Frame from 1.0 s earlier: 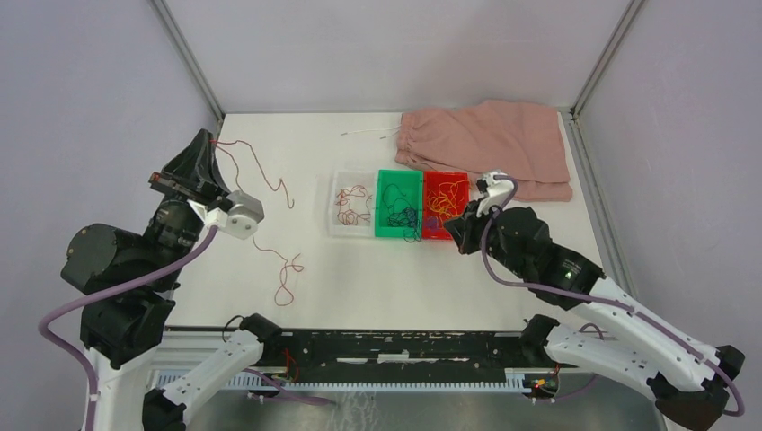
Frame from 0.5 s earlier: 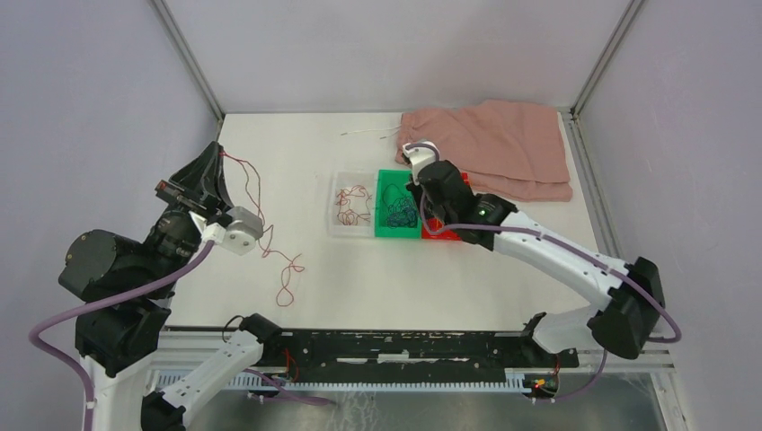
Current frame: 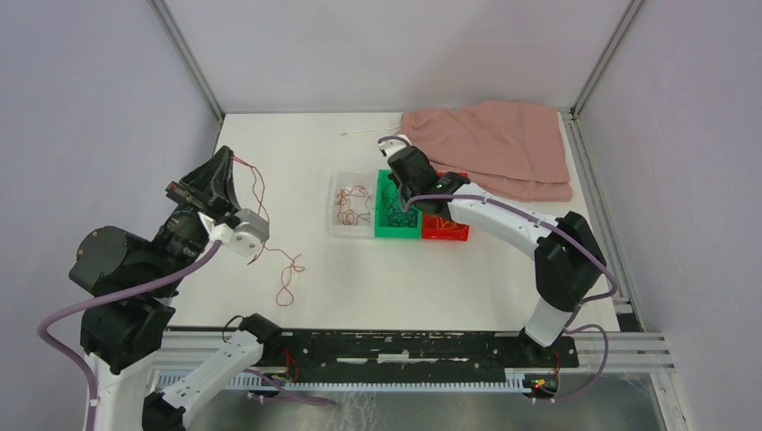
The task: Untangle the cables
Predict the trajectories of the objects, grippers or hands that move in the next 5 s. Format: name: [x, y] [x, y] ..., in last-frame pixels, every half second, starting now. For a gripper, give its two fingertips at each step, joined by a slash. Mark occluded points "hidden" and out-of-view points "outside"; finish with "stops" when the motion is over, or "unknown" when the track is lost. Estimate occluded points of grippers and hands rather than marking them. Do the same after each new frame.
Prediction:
thin red cable: [268, 235] [272, 231] [272, 232] [271, 230] [294, 197] [325, 183] [342, 192] [352, 194] [354, 199] [354, 206] [354, 211]
robot's left gripper: [232, 147]/[232, 147] [237, 149]/[237, 149] [235, 148]/[235, 148] [232, 148]/[232, 148] [243, 152]/[243, 152] [292, 151]/[292, 151] [314, 154]/[314, 154] [328, 134]/[328, 134] [342, 145]/[342, 145] [341, 167]/[341, 167] [349, 182]/[352, 193]
robot's right gripper: [414, 186]/[415, 185] [388, 190]/[418, 171] [313, 273]/[326, 243] [285, 266]/[294, 251] [319, 192]/[319, 192] [349, 141]/[349, 141] [357, 153]/[362, 151] [368, 178]/[394, 168] [414, 177]/[447, 170] [450, 171]/[485, 173] [459, 171]/[493, 176]

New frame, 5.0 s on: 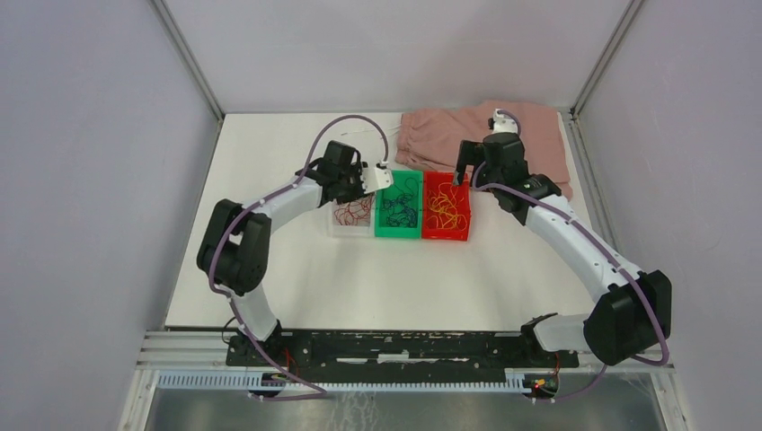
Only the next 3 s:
robot's left gripper: [349, 181]/[353, 194] [329, 146]/[339, 178] [277, 165]/[302, 184] [278, 208]/[305, 216] [267, 204]/[296, 206] [271, 209]/[300, 210] [274, 203]/[303, 203]
robot's right gripper: [459, 172]/[494, 176] [472, 169]/[508, 175] [503, 189]/[538, 199] [524, 188]/[557, 198] [533, 194]/[566, 206] [505, 210]/[538, 215] [509, 202]/[542, 208]

